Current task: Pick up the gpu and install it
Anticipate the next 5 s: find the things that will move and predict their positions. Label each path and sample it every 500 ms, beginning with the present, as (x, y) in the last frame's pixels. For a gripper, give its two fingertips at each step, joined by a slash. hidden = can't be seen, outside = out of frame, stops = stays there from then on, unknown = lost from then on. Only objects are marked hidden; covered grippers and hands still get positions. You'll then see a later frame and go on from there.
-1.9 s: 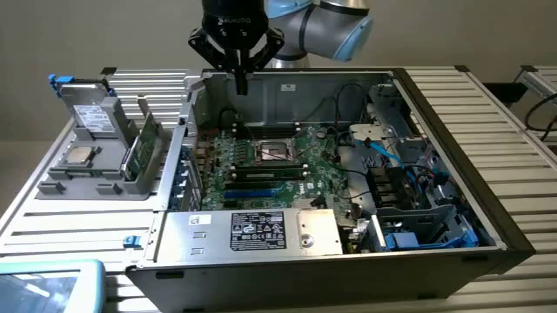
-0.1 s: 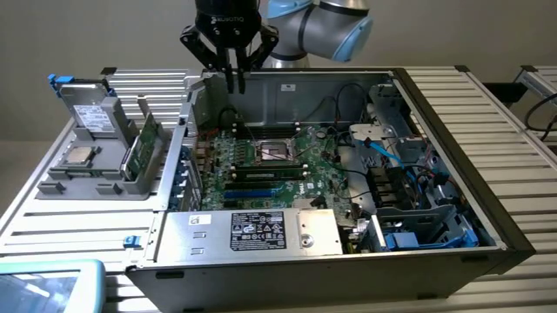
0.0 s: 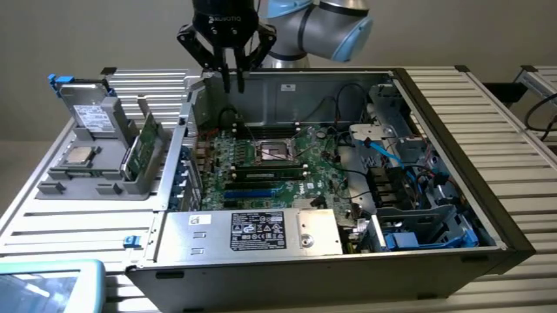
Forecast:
gripper: (239, 89)/(231, 89) (231, 86)/(217, 86) (217, 84)/(203, 84) (204, 83)/(190, 83) (190, 82)/(176, 82) (176, 81)/(162, 81) (162, 81)/(148, 81) (148, 81)/(134, 81) (135, 83)/(120, 83) (124, 86)/(105, 86) (117, 91)/(98, 91)

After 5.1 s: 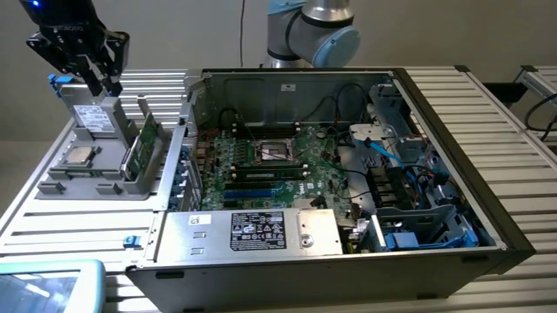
gripper: (117, 92)/(99, 92) (120, 97)/(102, 96) (121, 104)/(103, 104) (122, 111)/(104, 111) (129, 117)/(111, 117) (135, 120)/(117, 120) (140, 118)/(123, 118) (138, 120)/(122, 120) (137, 123)/(120, 124) (138, 129)/(121, 129) (139, 133)/(122, 134)

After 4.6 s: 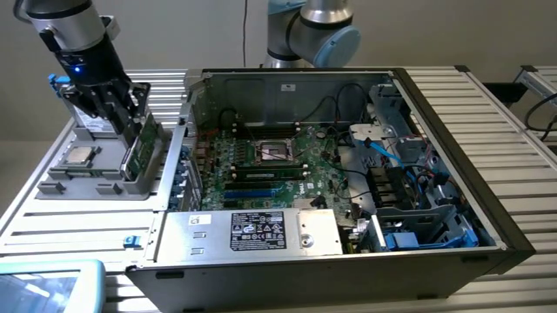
gripper: (138, 130)/(121, 130) (139, 134)/(123, 135) (140, 138)/(124, 139) (142, 142)/(126, 142) (143, 145)/(127, 145) (143, 145)/(128, 145) (144, 145)/(128, 145) (142, 141)/(126, 142) (139, 134)/(123, 134) (135, 125)/(118, 125) (131, 117)/(114, 118)

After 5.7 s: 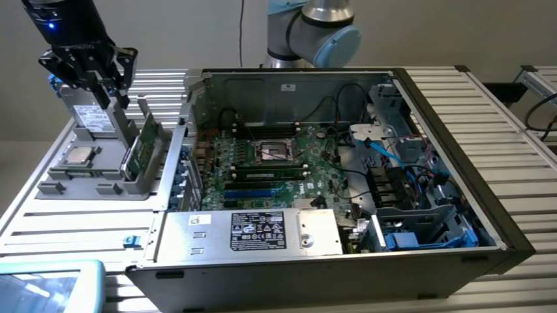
gripper: (125, 105)/(107, 105) (125, 104)/(107, 105) (125, 104)/(107, 105) (125, 104)/(107, 105) (129, 107)/(110, 108) (131, 111)/(114, 112) (133, 115)/(116, 116) (133, 119)/(116, 120) (130, 122)/(113, 123) (128, 126)/(111, 127) (136, 136)/(120, 136)

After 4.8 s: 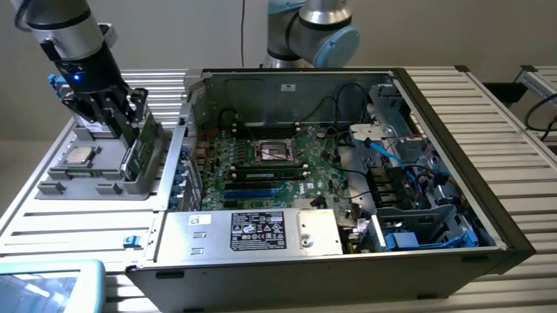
gripper: (136, 134)/(119, 135) (137, 138)/(121, 138) (139, 142)/(123, 142) (141, 145)/(125, 146) stops

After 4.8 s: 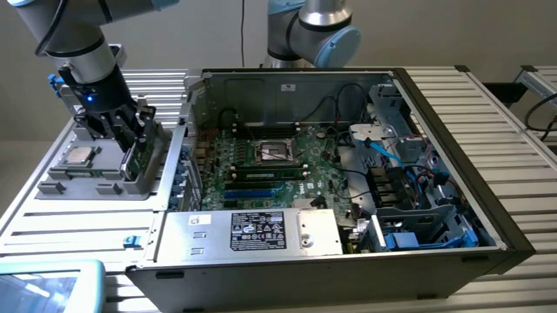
green graphics card: (141, 150) (141, 150) (141, 150) (141, 150) (141, 150) (141, 150) (137, 144) (134, 138) (130, 133) (127, 126) (124, 119)
gripper: (143, 148)/(127, 148) (141, 148)/(130, 149) (140, 148)/(131, 149) (140, 148)/(131, 149) (140, 148)/(131, 149) (140, 148)/(130, 148) (137, 142)/(127, 142) (134, 136)/(125, 136) (130, 127)/(120, 128) (128, 122)/(118, 122) (125, 116)/(115, 116)

